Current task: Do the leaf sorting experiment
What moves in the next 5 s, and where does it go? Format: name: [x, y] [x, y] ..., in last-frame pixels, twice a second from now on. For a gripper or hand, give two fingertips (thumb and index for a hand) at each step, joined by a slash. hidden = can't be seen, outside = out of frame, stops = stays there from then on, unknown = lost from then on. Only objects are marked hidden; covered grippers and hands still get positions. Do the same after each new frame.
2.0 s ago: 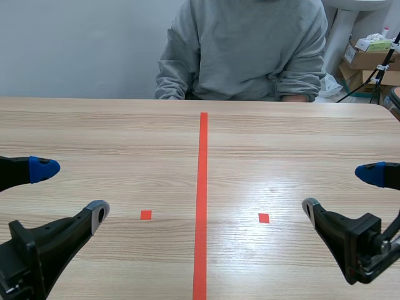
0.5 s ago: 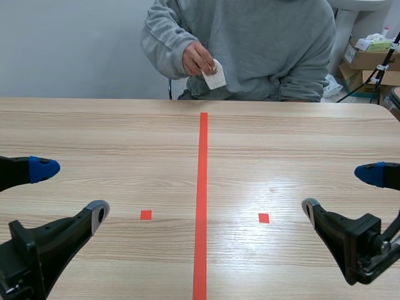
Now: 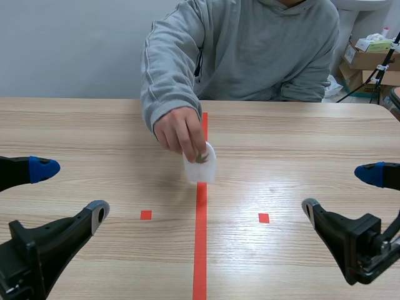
small white maple leaf plaque: [200, 163] [200, 179] [200, 179] [200, 179] [200, 179] [200, 179] [200, 179] [200, 179] [201, 181] [190, 176] [161, 160]
hand on the left: [201, 146]/[204, 154] [196, 132]/[194, 144] outside outside outside outside outside outside outside outside outside
robot's left gripper: [44, 197]/[89, 216] [44, 197]/[89, 216] [44, 197]/[89, 216] [45, 197]/[90, 216] [51, 210]/[96, 226] [85, 178]/[118, 205] [132, 178]/[155, 202] [186, 177]/[209, 202] [195, 182]/[205, 194] [200, 187]/[201, 187] [184, 161]/[185, 161]

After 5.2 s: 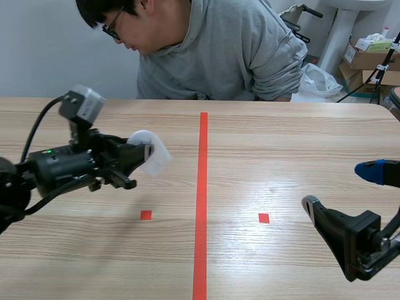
small white maple leaf plaque: [149, 153] [36, 154] [36, 126] [63, 132] [60, 137] [57, 141] stops
ginkgo leaf plaque with yellow brick: hidden hidden hidden hidden hidden hidden hidden hidden [249, 56] [220, 120] [201, 164]
hand on the right: outside outside outside outside outside outside outside outside [262, 51]/[259, 47] [233, 110]/[227, 112] [224, 94]/[215, 92]
robot's left gripper: [149, 163]/[150, 163] [43, 172]/[44, 171] [45, 141]/[46, 141] [70, 145]/[71, 145] [67, 156]/[68, 156] [41, 156]/[83, 158] [4, 162]/[48, 165] outside/[28, 235] [56, 239]/[97, 250] [59, 213]/[99, 223] [59, 215]/[100, 225]

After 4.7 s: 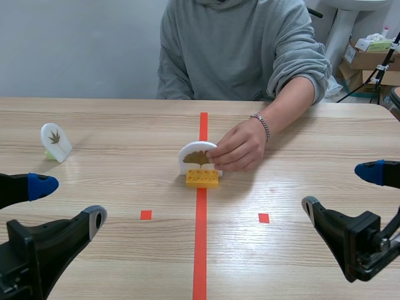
hand on the right: [214, 150]/[206, 154] [230, 56]/[221, 51] outside outside outside outside outside outside outside outside outside
robot's left gripper: [59, 213]/[100, 223] [60, 217]/[100, 227] [59, 217]/[99, 228] [58, 217]/[99, 229] [58, 218]/[99, 230] [59, 210]/[99, 225] [115, 171]/[138, 193] [174, 155]/[190, 182] [185, 157]/[202, 184] [190, 165]/[197, 176] [190, 170]/[193, 174]

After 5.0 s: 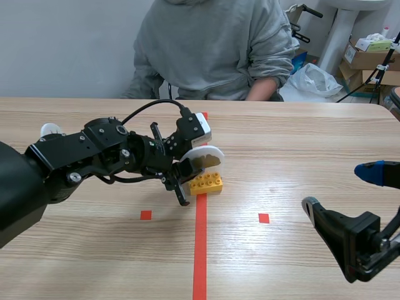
ginkgo leaf plaque with yellow brick: [203, 170] [209, 175] [188, 175] [68, 162] [18, 165] stops
large white fern leaf plaque: hidden hidden hidden hidden hidden hidden hidden hidden [219, 68] [207, 120] [201, 152]
hand on the left: outside outside outside outside outside outside outside outside [209, 60]/[216, 67] [196, 108]/[202, 119] [191, 138]/[198, 152]
robot's left gripper: [190, 170]/[193, 174] [193, 181]/[193, 181] [183, 182]/[183, 182] [66, 188]/[66, 188] [19, 186]/[20, 186] [24, 186]/[25, 186] [8, 188]/[39, 186] outside/[28, 193] [44, 207]/[80, 226] [74, 208]/[113, 223] [75, 207]/[114, 218]
robot's right gripper: [312, 203]/[360, 175] [312, 203]/[360, 175] [312, 203]/[360, 175] [311, 190]/[359, 162] [311, 190]/[359, 162] [311, 190]/[359, 162] [311, 190]/[359, 162] [311, 192]/[359, 164] stops

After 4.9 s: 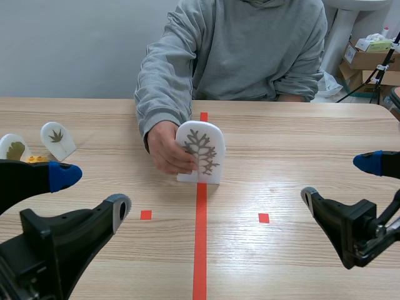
hand on the left: [188, 145]/[196, 160] [206, 109]/[205, 118] outside outside outside outside outside outside outside outside outside
robot's left gripper: [75, 207]/[114, 218] [75, 207]/[114, 218] [75, 207]/[114, 218] [75, 207]/[114, 218] [75, 207]/[114, 218] [75, 207]/[114, 218] [75, 207]/[114, 219] [71, 212]/[111, 230] [67, 208]/[108, 223] stops
robot's right gripper: [311, 194]/[359, 166] [311, 196]/[359, 168] [311, 198]/[359, 170] [312, 200]/[359, 171] [312, 200]/[359, 171] [315, 202]/[362, 172] [321, 190]/[365, 159] [274, 165]/[299, 138] [201, 173]/[224, 146] [191, 170]/[213, 145] [195, 159]/[205, 148]

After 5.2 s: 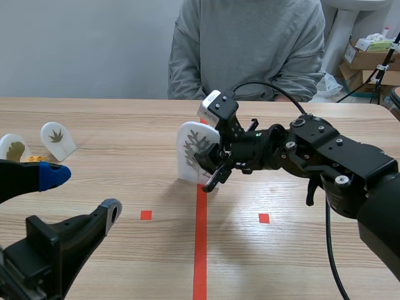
large white fern leaf plaque: [200, 154] [200, 156] [286, 126] [340, 119] [356, 126] [358, 134] stops
red and green leaf cutout on bricks: hidden hidden hidden hidden hidden hidden hidden hidden [181, 79] [192, 110] [203, 141]
hand on the left: outside outside outside outside outside outside outside outside [203, 109]/[188, 119] [213, 108]/[195, 116] [222, 106]/[201, 114]
robot's left gripper: [66, 208]/[108, 223] [66, 208]/[108, 223] [67, 208]/[108, 223] [66, 208]/[108, 222] [66, 207]/[108, 222] [66, 206]/[108, 221] [67, 206]/[108, 221] [67, 206]/[108, 221] [48, 198]/[92, 213] [25, 192]/[71, 206] [25, 194]/[71, 208]
robot's right gripper: [197, 157]/[203, 150] [199, 154]/[201, 152] [279, 124]/[281, 122] [358, 104]/[361, 103] [358, 110]/[361, 111] [355, 129]/[364, 129] [334, 141]/[377, 140] [365, 166]/outside [347, 201]/[395, 165] [316, 209]/[371, 166] [317, 212]/[372, 169]

